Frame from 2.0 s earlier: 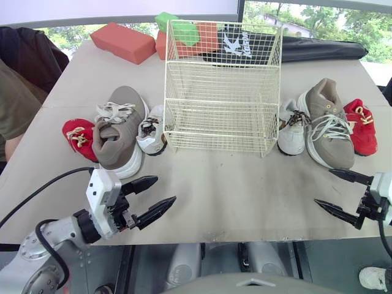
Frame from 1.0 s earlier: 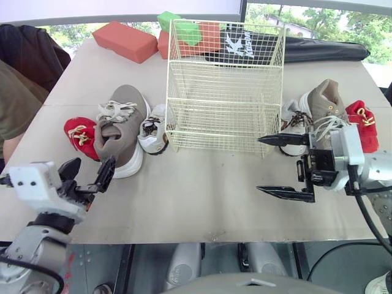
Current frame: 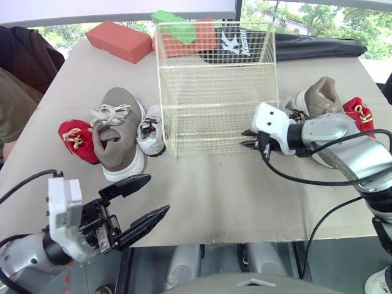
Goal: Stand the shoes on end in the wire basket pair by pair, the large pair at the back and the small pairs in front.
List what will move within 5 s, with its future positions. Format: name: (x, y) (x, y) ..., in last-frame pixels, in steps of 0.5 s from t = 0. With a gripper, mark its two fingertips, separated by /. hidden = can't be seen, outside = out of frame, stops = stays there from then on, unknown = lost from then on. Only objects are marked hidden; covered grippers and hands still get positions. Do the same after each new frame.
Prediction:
cream wire basket: (218, 90) (231, 90) (228, 95) (220, 95) (222, 96) (228, 96) (230, 96) (231, 96) (228, 94) (224, 92) (227, 90)
large taupe sneaker: (119, 134) (120, 133) (117, 134) (112, 136) (113, 136) (119, 133) (118, 126) (116, 118) (172, 96) (228, 75) (242, 74)
left gripper: (151, 176)/(170, 205) (156, 175)/(175, 204) (157, 176)/(176, 204) (153, 177)/(174, 203) (144, 177)/(166, 198) (107, 166)/(138, 169) (96, 152)/(122, 149) (92, 137)/(110, 134) (134, 103)/(145, 112) (175, 69)/(180, 90) (183, 56)/(190, 90)
right gripper: (241, 134)/(239, 143) (242, 144)/(240, 151) (241, 150)/(240, 157) (236, 148)/(234, 155) (230, 135)/(232, 169) (249, 131)/(247, 177) (253, 128)/(248, 175) (251, 124)/(244, 171) (237, 84)/(235, 126) (223, 44)/(225, 81) (228, 46)/(227, 67)

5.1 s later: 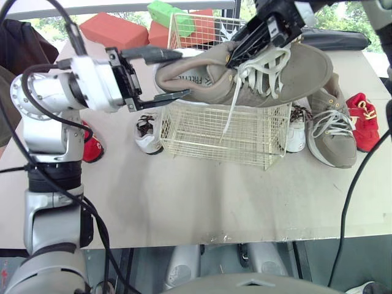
cream wire basket: (228, 90) (222, 92) (222, 95) (221, 97) (225, 101) (231, 99) (228, 97) (227, 96) stops
large taupe sneaker: (243, 75) (224, 34) (192, 5) (182, 19) (190, 40) (203, 56) (201, 55) (199, 54) (196, 54) (193, 53) (196, 53)
large taupe sneaker: (329, 121) (325, 118) (322, 117) (318, 120) (317, 125) (324, 124) (327, 122) (325, 121) (326, 85) (327, 24) (281, 12)
small white shoe: (295, 124) (291, 123) (289, 122) (287, 124) (287, 127) (293, 126) (295, 125) (293, 124) (291, 124) stops
left gripper: (183, 55)/(191, 91) (127, 88)/(151, 101) (135, 105)/(162, 117) (126, 111)/(156, 122) (122, 118)/(153, 130) (152, 123)/(179, 142) (197, 137)/(217, 171) (210, 139)/(229, 176) (209, 127)/(229, 162) (199, 106)/(221, 135) (170, 117)/(192, 140)
right gripper: (230, 49)/(227, 66) outside (190, 0)/(183, 5) (198, 5)/(183, 16) (213, 20)/(187, 39) (246, 57)/(222, 75) (323, 68)/(301, 88) (326, 100)/(318, 109) outside outside (291, 3)/(285, 15)

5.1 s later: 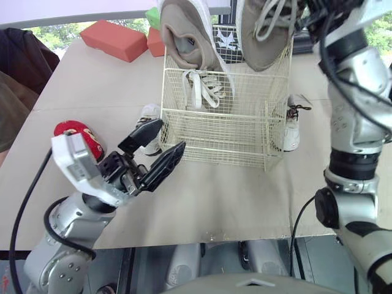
large taupe sneaker: (269, 12) (267, 30) (265, 47) (264, 51) (263, 52) (262, 53) (248, 54) stops
left gripper: (163, 121)/(185, 142) (149, 119)/(173, 137) (135, 118)/(160, 131) (136, 120)/(160, 132) (141, 123)/(164, 136) (146, 126)/(167, 139) (145, 126)/(168, 139) (136, 127)/(161, 137) (116, 125)/(143, 128) (113, 141)/(141, 143) (131, 140)/(150, 140)
right gripper: (291, 3)/(285, 15) (292, 16)/(275, 38) (293, 29)/(264, 61) (290, 25)/(263, 58) (287, 16)/(263, 48) (284, 7)/(264, 38) (245, 9)/(228, 38) (267, 28)/(248, 47) (267, 65)/(252, 102) (252, 100)/(243, 147) (246, 120)/(241, 169)

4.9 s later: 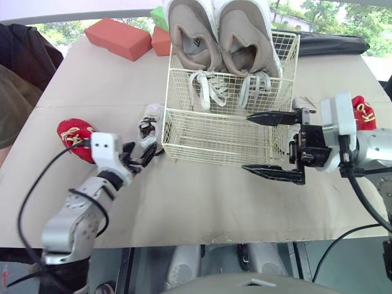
cream wire basket: (229, 96) (228, 96) (230, 97) (225, 94) (225, 93) (226, 93) (228, 95) (226, 95) (220, 98) (218, 103) (227, 101)
large taupe sneaker: (198, 52) (198, 52) (198, 52) (194, 50) (193, 49) (194, 50) (197, 51) (195, 52) (190, 55) (191, 60) (197, 57)
large taupe sneaker: (248, 54) (248, 54) (250, 54) (244, 52) (244, 51) (245, 52) (247, 53) (244, 53) (237, 56) (236, 60) (246, 58)
small white shoe: (152, 129) (126, 110) (184, 34) (243, 121) (249, 146) (237, 123) (215, 84) (184, 48) (172, 59) (178, 87) (187, 99)
small white shoe: (293, 125) (293, 125) (295, 126) (291, 124) (291, 123) (291, 123) (292, 124) (290, 123) (284, 124) (281, 127) (290, 128)
left gripper: (134, 143)/(156, 143) (116, 130)/(127, 126) (144, 48)/(158, 63) (198, 118)/(201, 134) (212, 128)/(209, 143) (204, 128)/(206, 144) (185, 128)/(197, 145) (165, 134)/(184, 152) (146, 140)/(169, 157) (139, 143)/(164, 158) (160, 143)/(182, 163)
right gripper: (246, 118)/(241, 167) (243, 128)/(242, 179) (328, 0)/(304, 28) (269, 62)/(259, 99) (238, 119)/(235, 141) (233, 108)/(228, 122) (223, 72)/(218, 83) (202, 31)/(194, 41) (190, 57)/(180, 69) (190, 73)/(173, 97) (235, 76)/(211, 109)

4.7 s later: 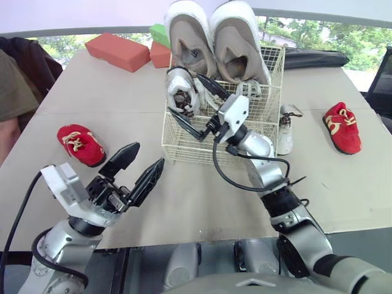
cream wire basket: (222, 104) (230, 100) (229, 97) (227, 97) (226, 97) (223, 96) (223, 96) (222, 97) (224, 97) (227, 97) (229, 97)
large taupe sneaker: (194, 59) (199, 55) (196, 53) (194, 53) (193, 53) (190, 53) (189, 53) (189, 54) (192, 54) (196, 53) (198, 53)
large taupe sneaker: (240, 61) (249, 57) (247, 54) (245, 54) (244, 54) (241, 53) (241, 53) (239, 54) (242, 55) (246, 55) (248, 55)
small white shoe: (285, 129) (294, 128) (294, 126) (294, 124) (310, 90) (334, 32) (278, 62) (256, 93) (253, 106) (255, 106) (257, 107)
left gripper: (139, 143)/(164, 158) (174, 143)/(195, 166) (211, 141)/(230, 171) (225, 147)/(246, 180) (220, 138)/(239, 170) (211, 115)/(225, 145) (206, 126)/(218, 157) (199, 129)/(214, 157) (160, 136)/(178, 153) (103, 149)/(123, 151) (79, 155)/(103, 150)
right gripper: (197, 75)/(168, 108) (261, 77)/(240, 109) (310, 98)/(289, 114) (306, 112)/(296, 118) (320, 75)/(316, 81) (364, 12)/(356, 18) (297, 60)/(287, 69) (282, 98)/(260, 115) (272, 110)/(250, 139) (251, 111)/(243, 154) (242, 112)/(243, 163)

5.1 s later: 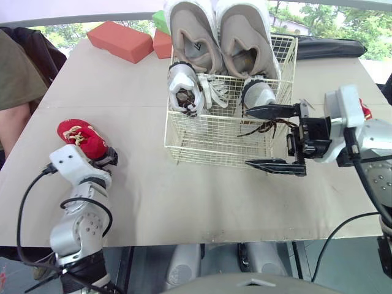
cream wire basket: (229, 97) (230, 96) (229, 96) (226, 95) (224, 95) (223, 94) (221, 93) (218, 91) (217, 92) (218, 95) (221, 96)
large taupe sneaker: (198, 53) (200, 53) (198, 52) (194, 51) (191, 50) (190, 48) (190, 46) (190, 44) (190, 46) (191, 50) (195, 50)
large taupe sneaker: (248, 55) (249, 55) (248, 54) (245, 53) (242, 52) (242, 49) (243, 47) (241, 47) (238, 49) (237, 53) (240, 54)
small white shoe: (187, 97) (188, 97) (187, 96) (184, 96) (181, 94) (179, 89) (176, 84) (176, 83) (176, 85) (177, 89) (180, 89)
small white shoe: (257, 107) (259, 107) (258, 106) (256, 105) (254, 104) (252, 101) (251, 99) (246, 98) (243, 101) (242, 104) (245, 104)
small red shoe: (83, 140) (84, 138) (131, 124) (210, 102) (273, 89) (274, 115) (275, 141) (214, 93) (176, 81) (162, 94) (171, 111)
left gripper: (85, 154)/(110, 150) (92, 147)/(107, 143) (125, 131)/(135, 133) (175, 110)/(184, 123) (215, 91)/(222, 115) (218, 84)/(220, 116) (221, 77)/(218, 118) (176, 113)/(187, 137) (137, 140)/(155, 159) (115, 156)/(135, 173) (112, 158)/(132, 175)
right gripper: (244, 112)/(245, 162) (247, 113)/(247, 161) (268, 85)/(264, 122) (301, 38)/(292, 56) (323, 9)/(311, 14) (301, 57)/(292, 68) (278, 104)/(274, 122) (243, 79)/(236, 94) (200, 78)/(193, 91) (179, 90)/(165, 107) (190, 104)/(169, 132)

